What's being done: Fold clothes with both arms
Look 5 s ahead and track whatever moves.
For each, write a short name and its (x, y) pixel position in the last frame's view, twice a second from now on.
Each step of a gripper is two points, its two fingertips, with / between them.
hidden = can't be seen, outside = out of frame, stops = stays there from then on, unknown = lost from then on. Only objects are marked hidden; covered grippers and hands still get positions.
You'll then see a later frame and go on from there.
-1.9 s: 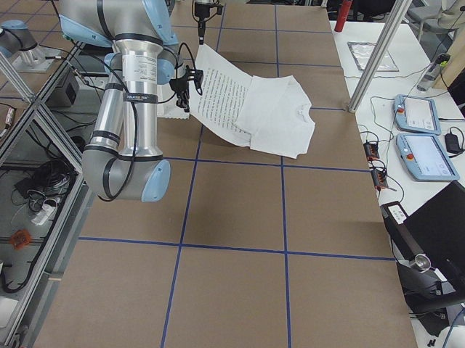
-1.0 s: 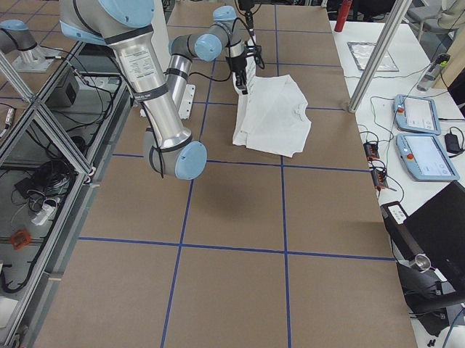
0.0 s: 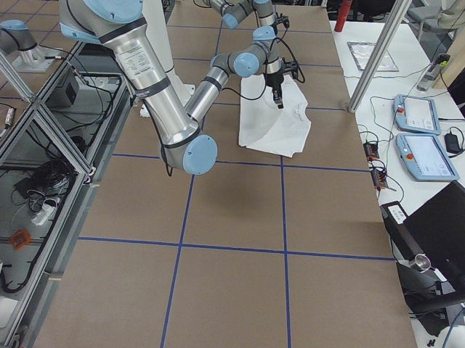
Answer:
white printed T-shirt: (273, 116) (274, 116) (274, 116) (274, 116) (274, 116) (274, 116) (274, 116) (276, 109) (279, 96) (288, 86) (288, 87)
robot's left gripper: (277, 62)/(277, 62) (282, 71)/(282, 71) (281, 72)/(282, 72) (267, 66)/(268, 71) (248, 74)/(248, 80) (247, 78)/(247, 82) (247, 80)/(247, 80) (250, 71)/(250, 71) (276, 56)/(276, 56) (303, 52)/(303, 52) (302, 45)/(301, 49)
robot's right gripper: (283, 112)/(283, 112) (288, 129)/(288, 129) (287, 131)/(287, 133) (283, 123)/(285, 133) (283, 121)/(284, 133) (283, 121)/(284, 132) (282, 121)/(284, 132) (280, 120)/(282, 132) (278, 121)/(281, 133) (276, 117)/(278, 130) (269, 106)/(269, 118)

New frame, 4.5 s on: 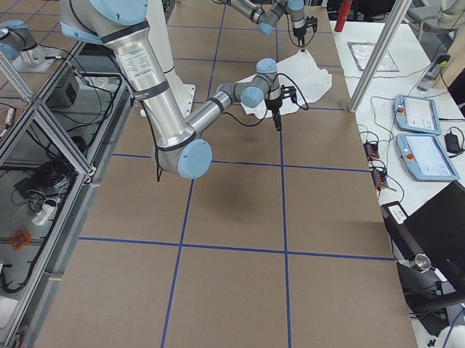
white printed T-shirt: (288, 86) (288, 87) (288, 87) (288, 87) (288, 87) (288, 87) (283, 90) (272, 96) (267, 99) (263, 100) (262, 100)
robot's left gripper: (302, 52)/(302, 52) (302, 45)/(302, 49) (295, 43)/(295, 50) (292, 47)/(292, 54) stops
robot's right gripper: (276, 118)/(279, 130) (270, 106)/(269, 119) (262, 104)/(257, 115) (260, 108)/(253, 116) (258, 111)/(254, 116) (256, 113)/(255, 114) (252, 111)/(252, 111) (227, 110)/(227, 110) (216, 109)/(216, 109) (225, 101)/(221, 108) (252, 95)/(249, 103)

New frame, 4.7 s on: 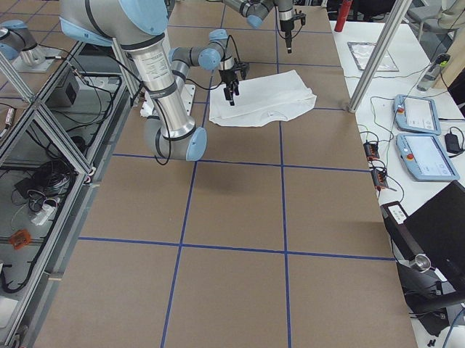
robot's right gripper: (239, 96)/(235, 105) (263, 94)/(260, 102) (274, 91)/(273, 99) (279, 90)/(279, 97) (279, 91)/(279, 98) (279, 95)/(280, 101) (283, 98)/(286, 103) (291, 108)/(295, 111) (295, 107)/(300, 110) (285, 95)/(287, 101) (273, 98)/(274, 103)

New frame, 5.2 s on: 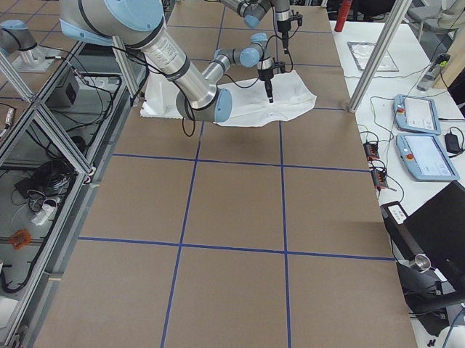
robot's right gripper: (271, 99)/(271, 103) (265, 100)/(265, 103) (263, 102)/(263, 105) (265, 104)/(265, 104) (273, 113)/(273, 114) (274, 116)/(276, 119) (266, 108)/(268, 113) (255, 107)/(257, 114) (249, 114)/(251, 121) (244, 118)/(247, 124) (249, 108)/(250, 116)

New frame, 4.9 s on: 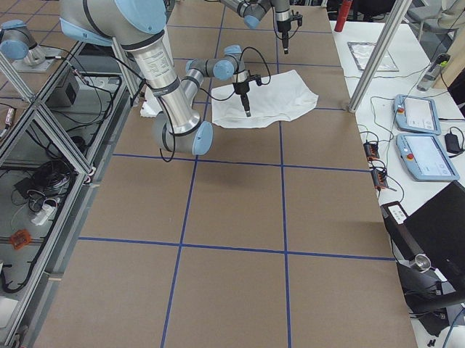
robot's left gripper: (286, 49)/(285, 55) (286, 49)/(285, 55) (285, 49)/(285, 56) (285, 49)/(285, 56) (285, 49)/(285, 56) (285, 49)/(285, 56) (272, 55)/(273, 61) (243, 69)/(245, 74) (222, 82)/(228, 86) (216, 87)/(222, 92) (215, 89)/(220, 93)
robot's right gripper: (247, 110)/(249, 117) (251, 108)/(253, 116) (251, 110)/(252, 117) (252, 114)/(253, 120) (247, 121)/(249, 126) (243, 128)/(246, 132) (248, 113)/(251, 121) (250, 108)/(253, 120) stops

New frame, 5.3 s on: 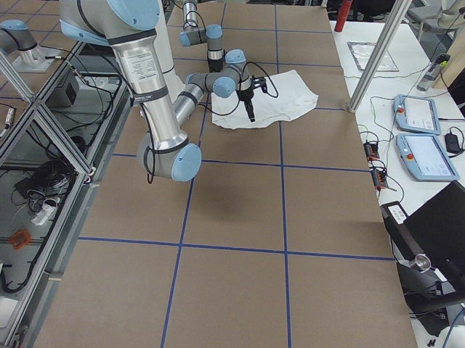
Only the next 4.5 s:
robot's left gripper: (215, 90)/(219, 94) (214, 91)/(217, 94) (215, 92)/(215, 92) (220, 90)/(220, 90) (224, 83)/(224, 83) (222, 79)/(222, 79) stops
robot's right gripper: (250, 110)/(253, 121) (250, 111)/(253, 122) (250, 111)/(252, 122) (247, 110)/(247, 122) (239, 108)/(235, 120) (231, 112)/(225, 123) (226, 114)/(217, 124) stops

